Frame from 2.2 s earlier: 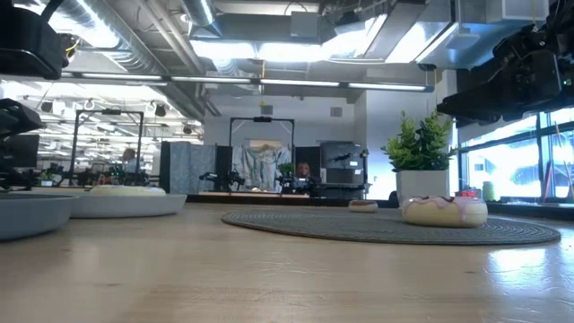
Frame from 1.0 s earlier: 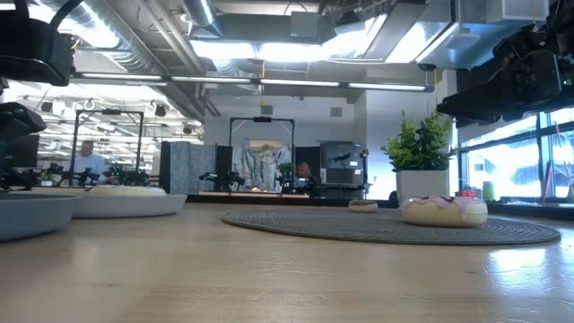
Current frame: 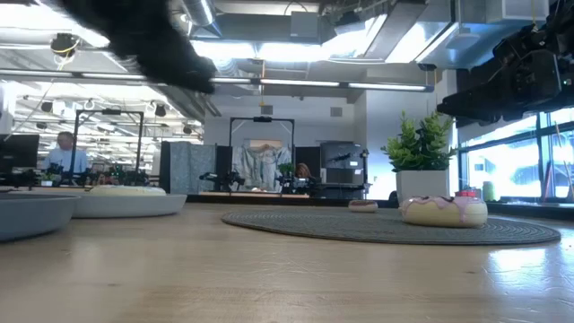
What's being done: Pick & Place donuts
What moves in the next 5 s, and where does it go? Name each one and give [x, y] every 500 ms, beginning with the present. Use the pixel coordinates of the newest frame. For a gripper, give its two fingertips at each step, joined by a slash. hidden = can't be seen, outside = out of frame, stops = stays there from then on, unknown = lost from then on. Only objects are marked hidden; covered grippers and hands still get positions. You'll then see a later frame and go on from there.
chocolate-frosted donut: [363, 206] [363, 206] [363, 206] [363, 206] [363, 206] [364, 203] [364, 201] [365, 201] [371, 202] stops
plant in white pot: [422, 163] [422, 163] [422, 163] [422, 163] [422, 163] [423, 163] [424, 163] [425, 163] [430, 163] stops
robot's left gripper: [214, 90]/[211, 78] [248, 106]/[247, 98] [244, 120]/[245, 115] [224, 140]/[224, 136] stops
robot's right gripper: [442, 103]/[438, 109] [438, 47]/[433, 55] [378, 73]/[378, 78] [335, 140]/[335, 138] [345, 197]/[351, 193] [350, 204]/[357, 199] [353, 203]/[354, 202] [353, 204]/[355, 202] [358, 205]/[362, 202] stops

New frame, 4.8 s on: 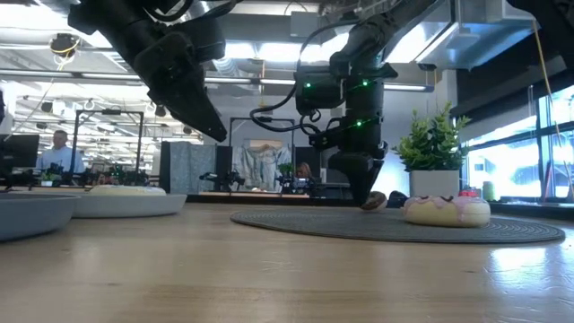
chocolate-frosted donut: [374, 202] [375, 206] [375, 206] [375, 206] [373, 205] [374, 206] [374, 206] [374, 206] [374, 206] [373, 206] [348, 189]
robot's left gripper: [224, 140]/[224, 136] [224, 140]/[224, 136] [224, 140]/[224, 136] [226, 138]/[226, 135] [214, 89]/[213, 81] [205, 68]/[202, 56] stops
robot's right gripper: [361, 205]/[363, 202] [361, 203]/[366, 197] [372, 202]/[378, 196] [370, 204]/[373, 200] [368, 203]/[370, 201] [367, 205]/[371, 199] [368, 204]/[371, 201] [367, 204]/[371, 199] [366, 204]/[370, 199] [367, 207]/[369, 204] [362, 195]/[362, 195]

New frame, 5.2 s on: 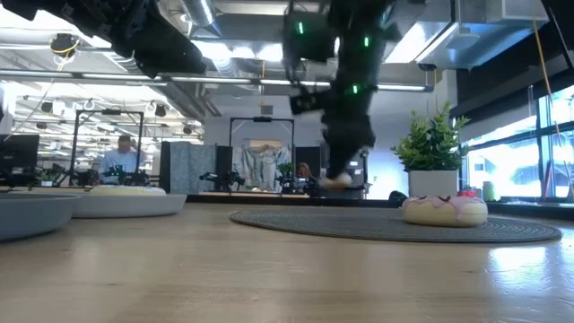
chocolate-frosted donut: [335, 180] [291, 164] [242, 131] [220, 105] [218, 100] [216, 100] [213, 99] [211, 98] [209, 97] [171, 92] [34, 39]
robot's left gripper: [205, 69]/[202, 57] [205, 69]/[201, 57] [203, 66]/[194, 54] [212, 70]/[204, 66] [197, 73]/[183, 71] [208, 85]/[195, 86] [207, 88]/[196, 89] [204, 88]/[199, 88] [202, 87]/[200, 87] [183, 91]/[182, 91] [27, 18]/[24, 16]
robot's right gripper: [335, 179]/[335, 178] [290, 155]/[287, 153] [253, 124]/[251, 122] [227, 95]/[225, 94] [225, 91]/[224, 90] [221, 90]/[221, 89] [218, 87]/[217, 87] [216, 85]/[215, 84] [216, 84]/[215, 83] [256, 81]/[247, 82] [277, 122]/[271, 123]

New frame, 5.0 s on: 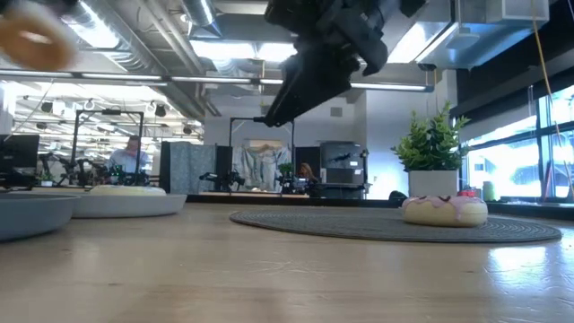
pink-frosted donut: [445, 212] [445, 212] [445, 212] [445, 212] [445, 212] [445, 212] [445, 212] [445, 212] [447, 211] [433, 198] [390, 167]
robot's left gripper: [27, 18]/[24, 16] outside outside outside outside outside outside [44, 21]/outside [135, 50]/[111, 33] [192, 69]/[180, 58] [206, 80]/[199, 73]
robot's right gripper: [277, 122]/[271, 123] [269, 119]/[266, 122] [268, 118]/[265, 122] [268, 119]/[265, 122] [269, 120]/[266, 123] [270, 120]/[267, 123] [326, 115]/[321, 123] [417, 169]/[413, 171] [448, 195]/[441, 195] [460, 195]/[447, 196] [460, 211]/[450, 209]

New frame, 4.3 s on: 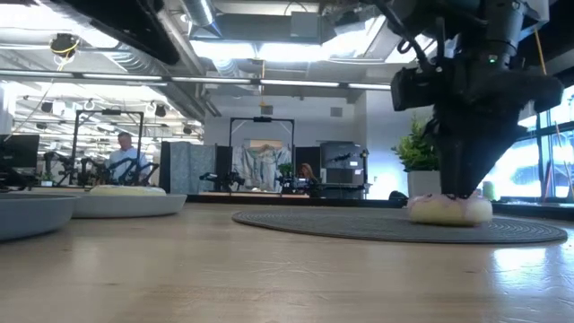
pink-frosted donut: [450, 210] [407, 179] [364, 148] [315, 131] [245, 165] [230, 183] [227, 198] [226, 207] stops
robot's left gripper: [175, 60]/[159, 46] [203, 78]/[196, 69] [190, 92]/[179, 90] [107, 127]/[79, 119] [54, 110]/[18, 99] [61, 101]/[28, 89] [75, 98]/[47, 88] [133, 87]/[121, 81] [173, 103]/[173, 100] [243, 139]/[245, 137] [234, 194]/[235, 197]
robot's right gripper: [458, 195]/[447, 196] [463, 211]/[449, 209] [441, 189]/[439, 189] [317, 118]/[317, 118] [252, 166]/[250, 166] [243, 188]/[241, 187] [245, 187]/[239, 186] [287, 143]/[277, 150] [352, 96]/[348, 101] [376, 90]/[373, 94] [375, 90]/[372, 94]

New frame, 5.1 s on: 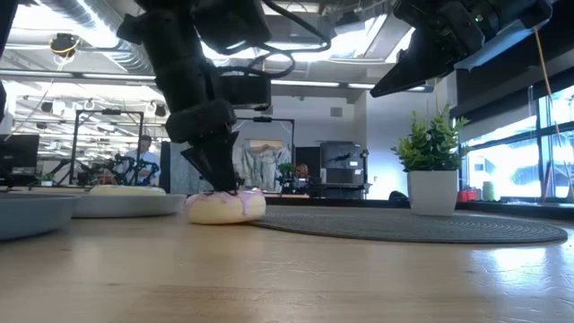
pink-frosted donut: [226, 207] [179, 171] [132, 134] [82, 137] [56, 175] [56, 184] [56, 191] stops
robot's left gripper: [234, 198]/[234, 202] [231, 199]/[231, 201] [197, 137]/[197, 137] [85, 136]/[86, 136] [61, 170]/[61, 170] [62, 176]/[62, 176] [62, 185]/[63, 186] [56, 187]/[57, 189] [54, 186]/[58, 190] [59, 168]/[66, 175] [181, 122]/[187, 119]
robot's right gripper: [376, 90]/[372, 94] [376, 91]/[372, 94] [376, 91]/[373, 95] [377, 92]/[374, 96] [375, 89]/[372, 93] [377, 92]/[373, 95] [377, 91]/[373, 95] [377, 91]/[373, 95] [377, 91]/[373, 95] [378, 92]/[374, 97] [526, 144]/[513, 157]

